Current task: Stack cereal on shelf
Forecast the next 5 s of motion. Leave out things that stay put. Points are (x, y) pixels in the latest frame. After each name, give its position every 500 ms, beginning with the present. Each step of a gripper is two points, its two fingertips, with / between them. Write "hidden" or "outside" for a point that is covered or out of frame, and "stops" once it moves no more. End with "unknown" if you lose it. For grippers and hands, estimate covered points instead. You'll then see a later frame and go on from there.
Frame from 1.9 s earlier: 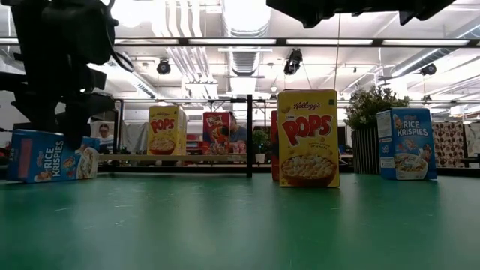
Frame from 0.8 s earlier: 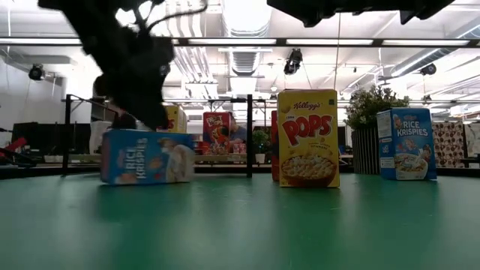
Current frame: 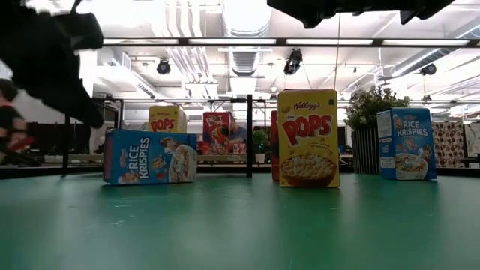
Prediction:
blue Rice Krispies box: (150, 157) (150, 157) (153, 149) (155, 140) (149, 113) (126, 109) (126, 125) (147, 137) (151, 139) stops
robot's left gripper: (100, 127)/(101, 123) (108, 153)/(113, 152) (116, 162)/(121, 166) (122, 147)/(125, 148) (116, 98)/(116, 93) (97, 79)/(95, 73) (101, 102)/(98, 97) (120, 108)/(116, 102) (134, 98)/(137, 89) (145, 100)/(159, 90) (148, 111)/(160, 106)

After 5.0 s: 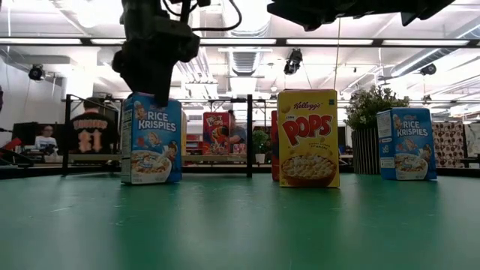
blue Rice Krispies box: (151, 139) (151, 139) (153, 137) (138, 86) (123, 94) (108, 102) (115, 120) (121, 128) (127, 130) stops
robot's left gripper: (148, 111)/(160, 106) (150, 109)/(158, 105) (151, 107)/(157, 103) (142, 61)/(141, 60) (133, 60)/(127, 59) (112, 82)/(106, 82) (123, 100)/(118, 101) (123, 108)/(119, 110) (129, 109)/(126, 110) (132, 108)/(126, 110) (138, 89)/(137, 90)

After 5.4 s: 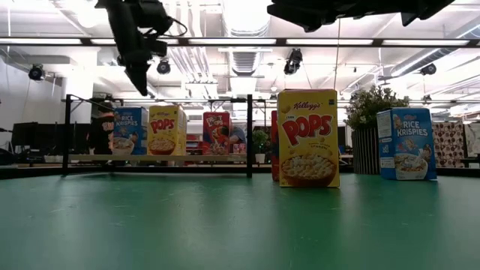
robot's left gripper: (144, 94)/(145, 95) (140, 102)/(140, 102) (137, 110)/(137, 110) (137, 109)/(137, 109) (138, 96)/(138, 96) (132, 104)/(132, 104) (124, 115)/(124, 115) (131, 115)/(131, 115) (141, 84)/(141, 84) (135, 98)/(135, 98) (129, 106)/(129, 106)

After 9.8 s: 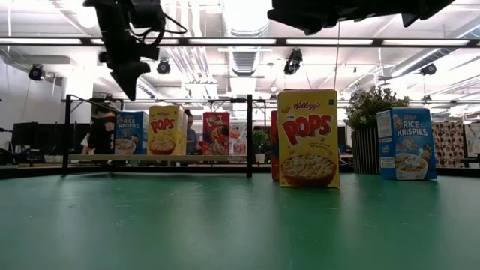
red Froot Loops box: hidden hidden hidden hidden hidden (300, 110) (286, 69) (248, 41) (218, 74) (215, 113) (215, 126)
robot's left gripper: (132, 99)/(132, 99) (160, 68)/(160, 68) (166, 19)/(166, 19) (164, 15)/(164, 15) (164, 16)/(164, 16) (159, 19)/(159, 19) (149, 24)/(149, 24) (144, 13)/(144, 13) stops
robot's right gripper: (274, 3)/(268, 14) (274, 12)/(271, 30) (306, 90)/(310, 94) (309, 109)/(309, 111) (310, 128)/(311, 126) (308, 116)/(308, 116) (295, 41)/(296, 44) (252, 15)/(254, 21) (220, 54)/(222, 56) (222, 105)/(224, 105) (217, 108)/(218, 107)

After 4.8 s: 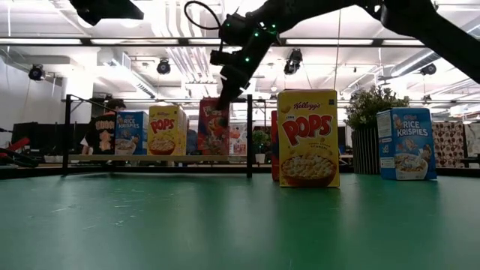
robot's right gripper: (218, 108)/(219, 108) (217, 108)/(218, 107) (219, 113)/(220, 113) (214, 114)/(216, 113) (217, 115)/(218, 113) (217, 115)/(218, 113) (217, 115)/(218, 113) (216, 105)/(219, 104) (217, 61)/(219, 65) (255, 57)/(254, 67) (291, 87)/(290, 93)

